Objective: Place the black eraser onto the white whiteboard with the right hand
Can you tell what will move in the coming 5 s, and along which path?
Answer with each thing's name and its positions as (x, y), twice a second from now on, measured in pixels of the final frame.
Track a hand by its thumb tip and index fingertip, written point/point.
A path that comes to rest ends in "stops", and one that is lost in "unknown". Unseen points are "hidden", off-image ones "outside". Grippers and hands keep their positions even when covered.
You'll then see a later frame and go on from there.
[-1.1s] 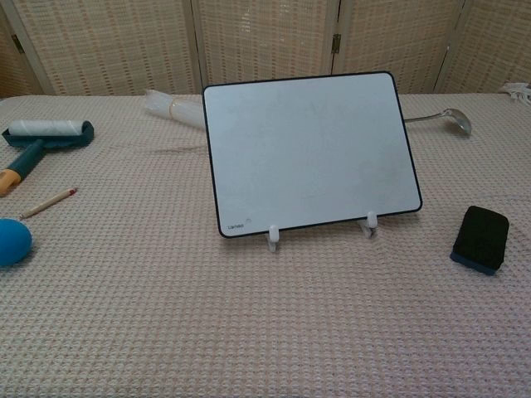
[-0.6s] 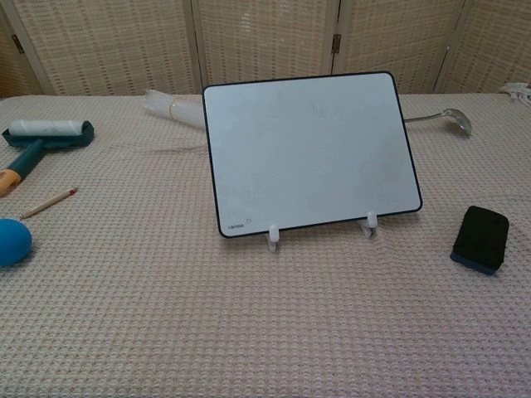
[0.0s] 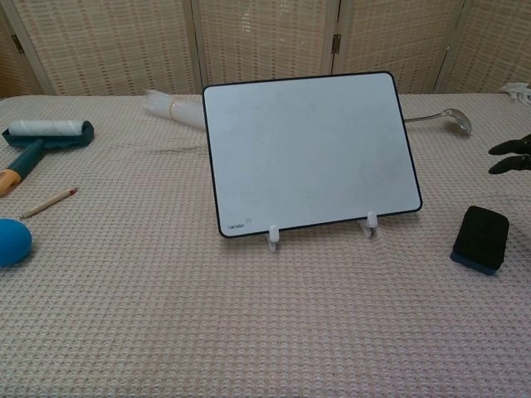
black eraser: (480, 240) (480, 240) (480, 240) (487, 244) (488, 227) (454, 180) (360, 139) (334, 141) (338, 143) (340, 138) (340, 138)
right robot hand: (529, 226)/(490, 172) (529, 251)/(476, 209) (506, 255)/(453, 217) (509, 244)/(470, 226) (511, 228)/(472, 208) (477, 186)/(443, 158) (379, 147)/(357, 114) (355, 141)/(336, 114) (358, 147)/(339, 122) (358, 143)/(318, 81) (453, 138)/(419, 46)

